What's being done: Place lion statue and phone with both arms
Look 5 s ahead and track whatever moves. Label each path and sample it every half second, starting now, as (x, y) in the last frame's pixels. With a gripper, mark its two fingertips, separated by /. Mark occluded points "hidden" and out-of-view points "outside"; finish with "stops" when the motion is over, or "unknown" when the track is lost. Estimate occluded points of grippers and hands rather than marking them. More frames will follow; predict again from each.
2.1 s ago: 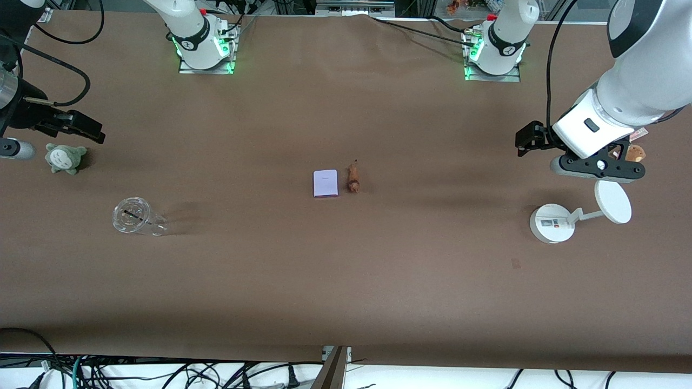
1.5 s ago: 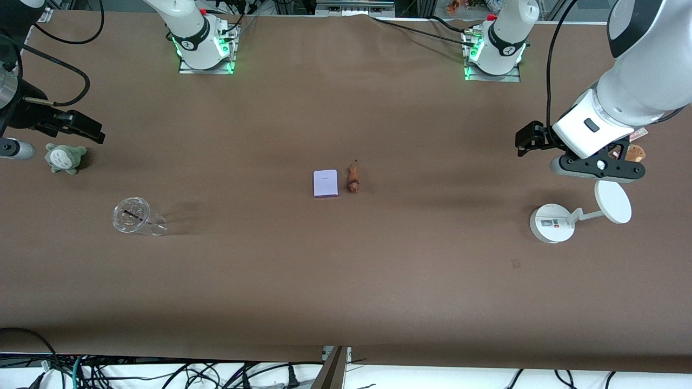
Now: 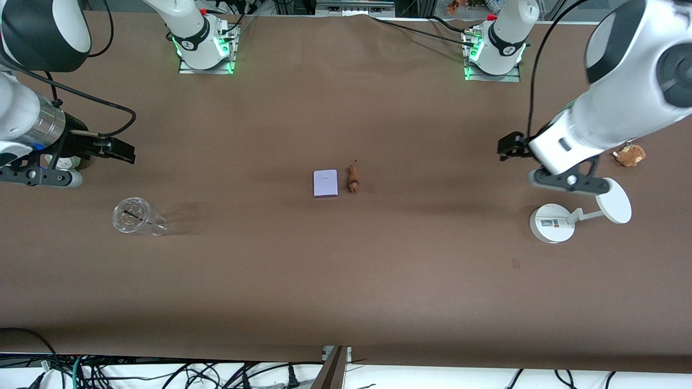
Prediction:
robot's left gripper: (504, 156)/(545, 163) (416, 172)/(451, 178) (355, 180)/(385, 183) (340, 181)/(368, 184) (345, 176)/(366, 179) (355, 180)/(365, 181) (437, 191)/(449, 191) (504, 201)/(516, 201) (510, 204)/(521, 205) (506, 207)/(517, 208) (499, 207)/(525, 209)
robot's right gripper: (92, 156)/(132, 160) (96, 161)/(135, 165) (95, 162)/(135, 165) (95, 162)/(135, 164) (96, 165)/(136, 167) (129, 185)/(168, 185) (190, 206)/(225, 203) (257, 204)/(289, 205) (301, 193)/(330, 195) (316, 187)/(344, 188) (314, 188)/(342, 187)

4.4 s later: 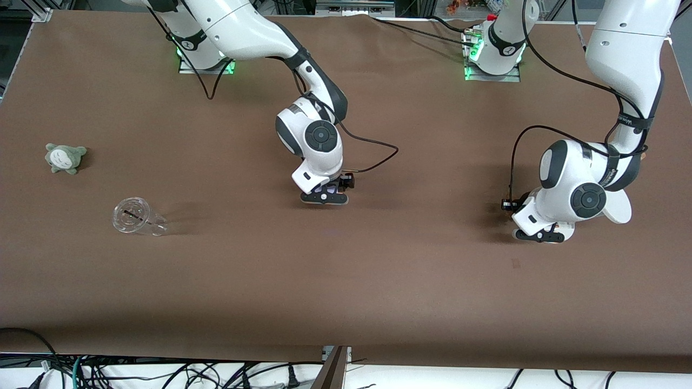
lilac folded phone: (325, 183) (325, 183) (325, 183) (325, 183) (325, 183) (325, 183) (325, 183) (325, 183) (304, 200) (243, 222) (213, 222)
robot's left gripper: (506, 207)/(517, 207) (500, 207)/(524, 209) (514, 197)/(548, 201) (548, 183)/(589, 187) (565, 151)/(610, 153) (546, 143)/(592, 145) (550, 134)/(593, 136) stops
robot's right gripper: (315, 187)/(343, 188) (314, 188)/(342, 187) (310, 187)/(337, 185) (310, 186)/(337, 185) (311, 186)/(338, 185) (310, 186)/(338, 184) (310, 186)/(337, 184) (312, 186)/(335, 185) (297, 201)/(320, 200) (227, 227)/(253, 227) (200, 225)/(225, 223)

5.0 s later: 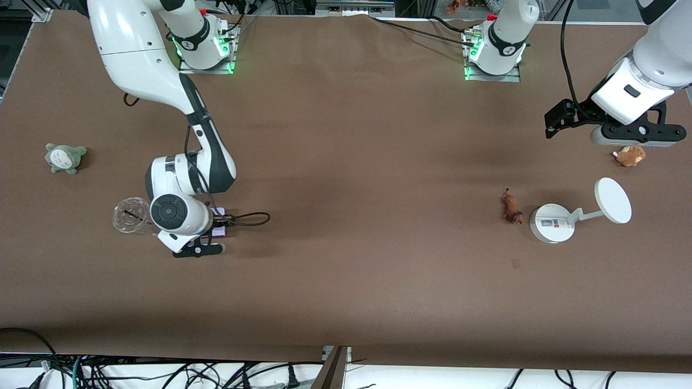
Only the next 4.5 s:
lilac folded phone: (214, 223) (203, 222) (197, 223) stops
robot's right gripper: (201, 225)/(226, 224) (189, 226)/(214, 224) (184, 225)/(209, 224) (183, 225)/(208, 224) (184, 226)/(209, 224) (180, 231)/(210, 229) (171, 240)/(203, 237) (126, 229)/(163, 229) (85, 189)/(126, 191) (73, 153)/(114, 154)

